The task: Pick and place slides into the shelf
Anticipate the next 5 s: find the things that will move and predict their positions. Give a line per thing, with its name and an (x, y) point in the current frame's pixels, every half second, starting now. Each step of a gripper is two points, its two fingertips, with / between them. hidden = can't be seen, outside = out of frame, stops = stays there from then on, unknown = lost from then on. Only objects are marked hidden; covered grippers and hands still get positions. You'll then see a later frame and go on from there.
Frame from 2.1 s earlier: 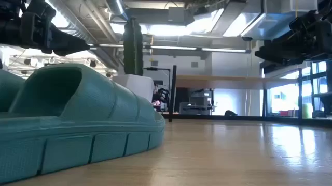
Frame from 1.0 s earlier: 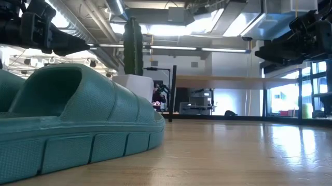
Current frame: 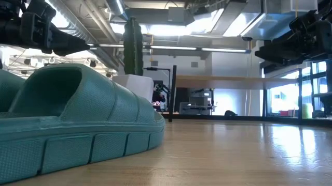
robot's left gripper: (90, 48)/(86, 44) (90, 48)/(86, 44) (90, 48)/(86, 44) (90, 48)/(86, 44) (90, 48)/(86, 44) (90, 48)/(86, 44) (90, 48)/(86, 44) (90, 48)/(86, 44) (90, 48)/(86, 44) (89, 31)/(81, 23) outside

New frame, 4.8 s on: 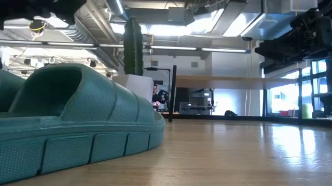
teal slide sandal: (74, 123) (74, 123) (74, 123) (74, 123) (74, 123) (75, 121) (85, 103) (114, 46) (168, 14) (186, 20) (193, 23)
robot's left gripper: outside (109, 7)/(94, 1) outside outside (88, 75)/(43, 89) (104, 80)/(77, 97) (101, 91)/(100, 92) (154, 34)/(154, 34) (174, 14)/(174, 14) (190, 22)/(190, 22) (189, 26)/(189, 26)
robot's right gripper: (260, 46)/(255, 50) (260, 45)/(255, 49) (260, 50)/(255, 54) (260, 49)/(255, 54) (260, 49)/(255, 54) (260, 49)/(255, 54) (260, 49)/(255, 54) (260, 47)/(255, 52) (260, 37)/(255, 43) (261, 26)/(256, 30) (231, 17)/(229, 19)

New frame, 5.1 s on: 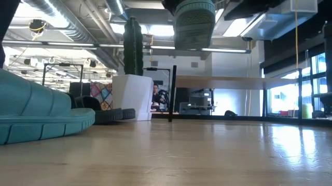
teal slide sandal: (194, 23) (195, 23) (197, 20) (198, 20) (199, 22) (208, 19) (225, 13) (237, 11) (233, 23) (232, 32) (229, 38)
robot's left gripper: (191, 25)/(191, 25) (189, 25)/(189, 25) (191, 19)/(191, 19) (190, 19)/(191, 20) (191, 15)/(195, 19) (166, 17)/(170, 21) (147, 18)/(150, 23) (133, 33)/(133, 31) (129, 40)/(125, 35) stops
robot's right gripper: (225, 17)/(223, 19) (203, 11)/(205, 10) (202, 20)/(204, 17) (203, 20)/(203, 20) (203, 20)/(203, 20) (212, 15)/(212, 15) (239, 1)/(239, 1) (240, 4)/(240, 4) (231, 19)/(231, 19) (235, 31)/(235, 31) (233, 36)/(233, 36)

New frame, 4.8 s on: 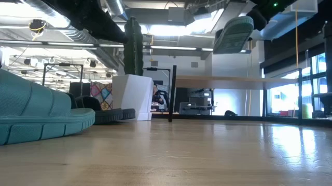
teal slide sandal: (233, 35) (223, 42) (219, 54) (218, 62) (218, 68) stops
robot's right gripper: (235, 33)/(235, 33) (227, 40)/(227, 40) (221, 52)/(221, 52) (217, 57)/(217, 57) (219, 68)/(219, 68) (221, 71)/(221, 70) (220, 73)/(222, 69) (222, 67)/(224, 64) (232, 41)/(230, 43) (269, 3)/(249, 14) (251, 43)/(233, 50)

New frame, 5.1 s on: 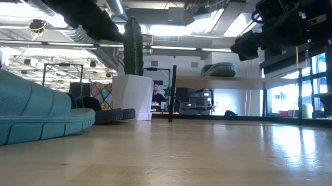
teal slide sandal: (35, 110) (35, 110) (35, 110) (35, 110) (36, 109) (67, 52) (130, 22) (184, 18) (189, 46) (190, 60) (188, 63)
robot's left gripper: (124, 39)/(117, 32) outside (47, 23)/(10, 19) (13, 85)/outside (13, 90)/outside (65, 47)/(65, 47) (157, 2)/(157, 2) (181, 17)/(181, 17) (183, 45)/(183, 45) (184, 58)/(184, 58) (182, 59)/(182, 59)
robot's right gripper: (251, 39)/(232, 47) (235, 42)/(223, 48) (234, 40)/(223, 46) (234, 40)/(223, 46) (234, 40)/(223, 46) (234, 39)/(223, 47) (239, 52)/(227, 60) (239, 53)/(228, 61) stops

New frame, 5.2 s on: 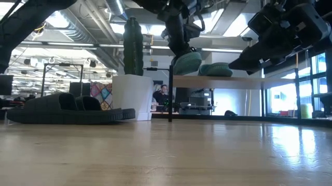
robot's left gripper: (182, 60)/(182, 60) (182, 60)/(183, 61) (186, 59)/(187, 60) (186, 59)/(188, 60) (180, 56)/(183, 59) (182, 57)/(186, 60) (179, 61)/(182, 64) (178, 61)/(182, 64) (177, 62)/(180, 65) (176, 63)/(179, 66) (175, 60)/(181, 67)
robot's right gripper: (241, 57)/(230, 66) (242, 59)/(231, 68) (244, 65)/(233, 73) stops

